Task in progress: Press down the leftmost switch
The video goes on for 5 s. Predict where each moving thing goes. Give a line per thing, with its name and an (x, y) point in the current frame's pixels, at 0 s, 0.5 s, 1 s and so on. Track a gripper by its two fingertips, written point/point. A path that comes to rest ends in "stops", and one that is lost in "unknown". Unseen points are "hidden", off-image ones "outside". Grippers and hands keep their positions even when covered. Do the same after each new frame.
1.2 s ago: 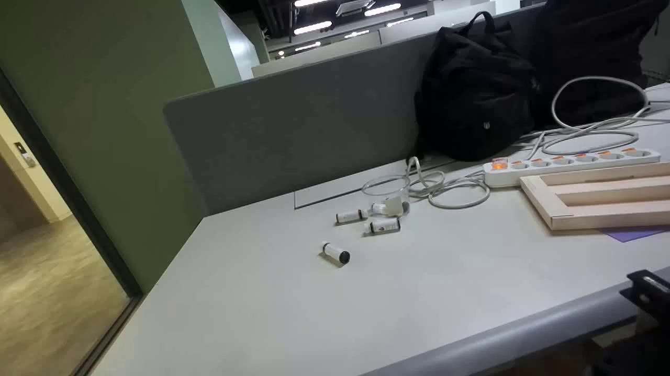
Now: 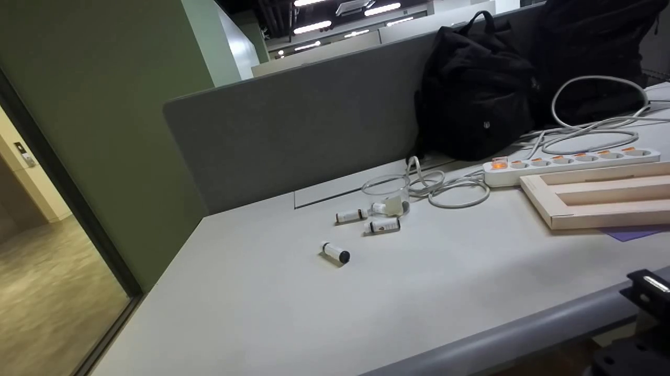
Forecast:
black two-finger gripper: outside outside outside (497, 66)/(534, 69) (495, 121)/(513, 123) (497, 132)/(503, 133) (495, 132)/(501, 133) (489, 132)/(494, 133) (490, 141)/(495, 142) (496, 152)/(502, 153) (499, 159)/(504, 160)

